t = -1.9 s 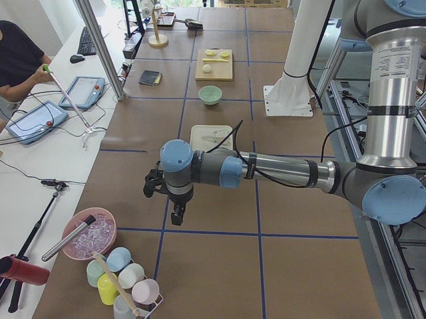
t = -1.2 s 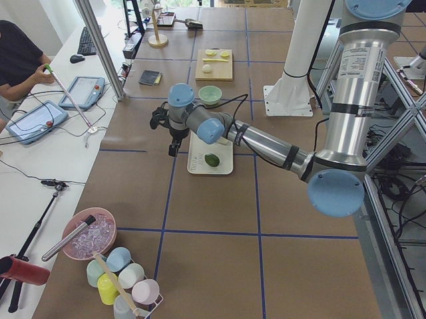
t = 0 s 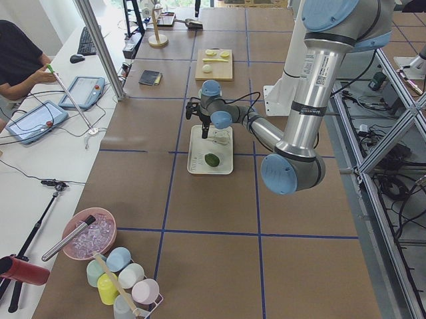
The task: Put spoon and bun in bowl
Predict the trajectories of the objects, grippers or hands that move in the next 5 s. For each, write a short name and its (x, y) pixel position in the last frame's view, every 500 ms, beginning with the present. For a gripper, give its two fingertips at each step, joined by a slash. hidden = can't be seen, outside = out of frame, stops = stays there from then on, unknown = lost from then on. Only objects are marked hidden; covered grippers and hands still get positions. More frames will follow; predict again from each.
white spoon: (216, 138) (216, 138) (216, 138) (216, 138) (216, 138) (216, 136) (216, 134) (213, 123) (208, 107) (203, 91) (202, 89)
left gripper (near arm): (204, 138)/(206, 136) (207, 141)/(208, 138) (208, 142)/(210, 139) (209, 142)/(210, 139) (209, 142)/(210, 139) (210, 139)/(211, 136) (210, 136)/(211, 134) (208, 124)/(209, 122) (205, 108)/(205, 106) (201, 92)/(202, 90) (201, 90)/(201, 88)
right gripper (far arm): (196, 18)/(197, 15) (200, 24)/(201, 22) (203, 31)/(204, 28) (205, 37)/(205, 34) (206, 42)/(207, 39) (207, 47)/(208, 44) (209, 52)/(209, 49) (208, 57)/(209, 54) (208, 62)/(208, 59) (207, 67)/(208, 64) (207, 68)/(208, 65)

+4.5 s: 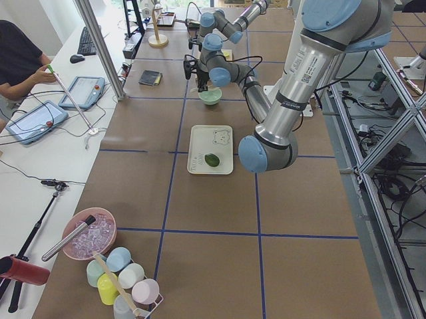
left gripper (near arm): (201, 92)/(202, 90) (200, 90)/(201, 88) (200, 88)/(201, 86) (201, 89)/(202, 87) (202, 92)/(204, 89) (201, 95)/(202, 92) (193, 99)/(195, 96) (185, 103)/(187, 100) (176, 110)/(178, 108) (162, 126)/(164, 122) (159, 134)/(161, 131)
right gripper (far arm): (207, 67)/(208, 64) (207, 68)/(208, 65) (207, 70)/(208, 66) (207, 70)/(208, 67) (207, 70)/(207, 67) (206, 69)/(207, 67) (206, 68)/(207, 65) (206, 66)/(207, 64) (207, 67)/(207, 64) (207, 73)/(208, 71) (207, 77)/(207, 74)

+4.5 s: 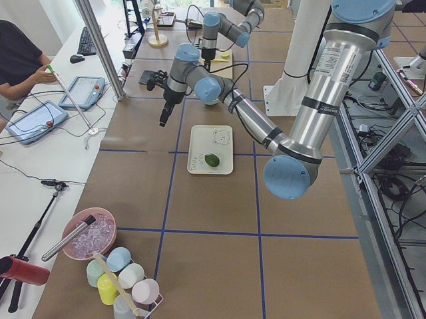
white round bun: hidden hidden (207, 81) (209, 86) (212, 94) (213, 98) stops
left gripper (near arm): (162, 126)/(164, 123) (159, 135)/(161, 131) (157, 143)/(159, 140) (155, 164)/(158, 161) (155, 197)/(157, 193) (164, 221)/(166, 216) (175, 234)/(177, 229) (173, 233)/(175, 229) (176, 238)/(178, 233) (179, 242)/(181, 237) (182, 246)/(184, 241)
right gripper (far arm): (207, 74)/(208, 71) (207, 77)/(207, 74) (206, 80)/(207, 78) (204, 73)/(205, 70) (200, 57)/(201, 54) (197, 36)/(198, 34) (195, 19)/(196, 16) outside outside outside outside

